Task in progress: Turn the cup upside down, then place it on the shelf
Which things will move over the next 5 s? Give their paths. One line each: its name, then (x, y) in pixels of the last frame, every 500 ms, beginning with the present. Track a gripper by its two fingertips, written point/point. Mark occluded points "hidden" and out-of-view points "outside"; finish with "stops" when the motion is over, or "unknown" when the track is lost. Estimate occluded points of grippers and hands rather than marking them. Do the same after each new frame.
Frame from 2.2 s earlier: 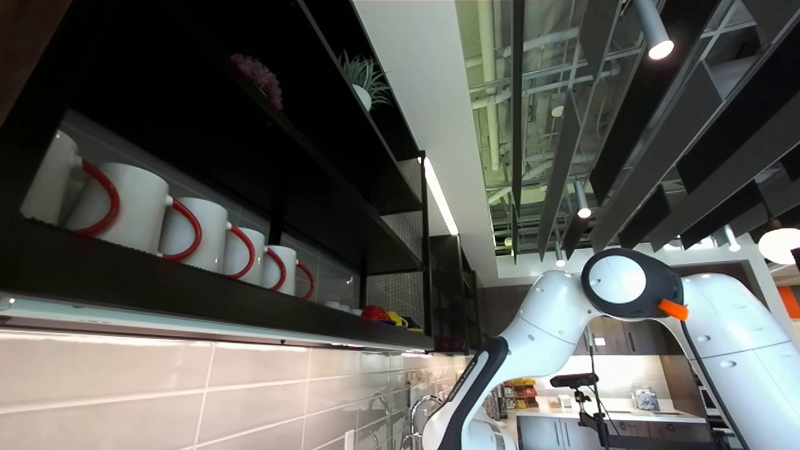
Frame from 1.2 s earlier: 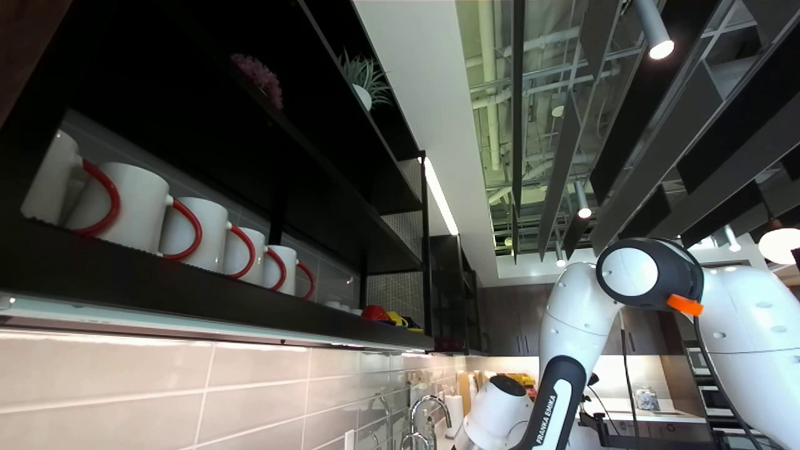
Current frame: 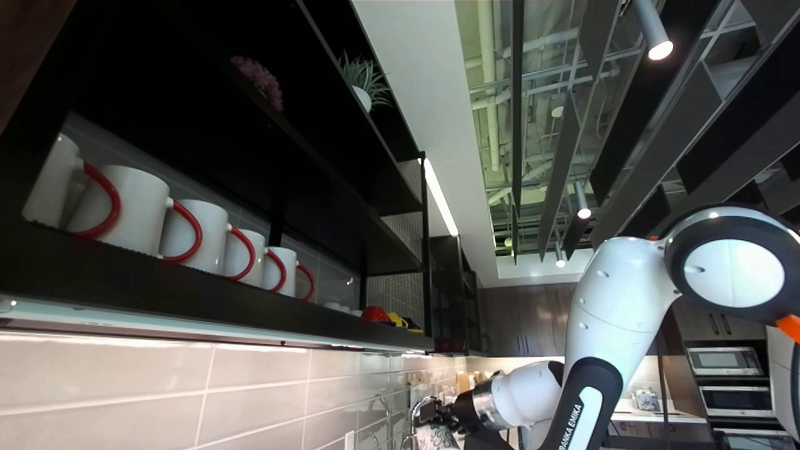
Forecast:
patterned paper cup: (435, 440) (435, 420) (440, 391) (453, 356) (464, 334) (469, 315) (455, 300) (447, 291) (432, 279) (414, 274) (398, 275)
gripper: (435, 428)/(416, 422) (434, 396)/(416, 388) (441, 372)/(423, 364) (457, 338)/(440, 329) (473, 320)/(455, 311) (479, 303)/(461, 294) (454, 279)/(437, 272) (455, 281)/(438, 274) (435, 265)/(419, 258) (416, 257)/(401, 252) (399, 262)/(384, 258)

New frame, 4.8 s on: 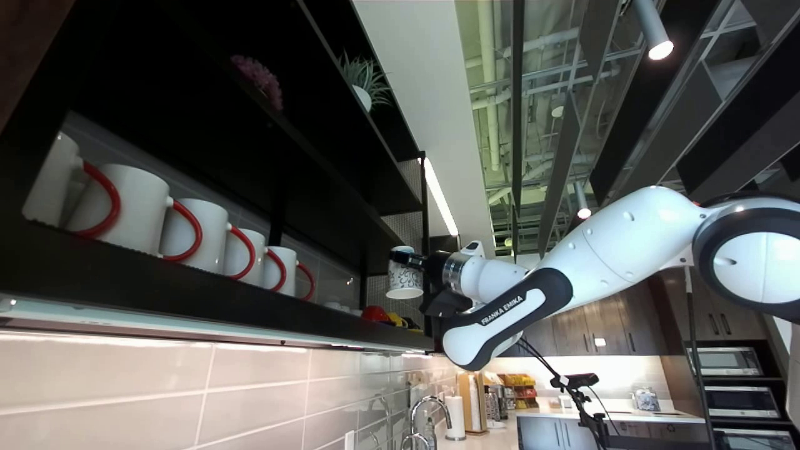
patterned paper cup: (404, 274) (390, 277) (379, 284) (369, 289) (359, 289) (353, 293) stops
gripper: (406, 259)/(390, 255) (391, 262)/(376, 258) (382, 269)/(367, 265) (369, 274)/(354, 271) (361, 272)/(346, 269) (353, 279)/(339, 275) (351, 280)/(337, 276) (356, 280)/(336, 274) (365, 267)/(344, 260) (382, 267)/(359, 260) (397, 272)/(375, 260)

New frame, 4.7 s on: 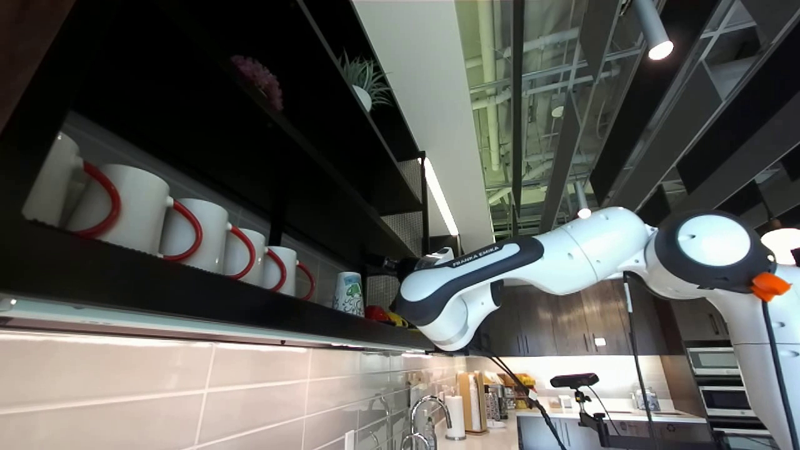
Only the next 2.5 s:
gripper: (385, 270)/(363, 260) (411, 278)/(390, 265) (436, 307)/(416, 292) (443, 333)/(424, 310) (449, 365)/(427, 336) (462, 396)/(434, 367)

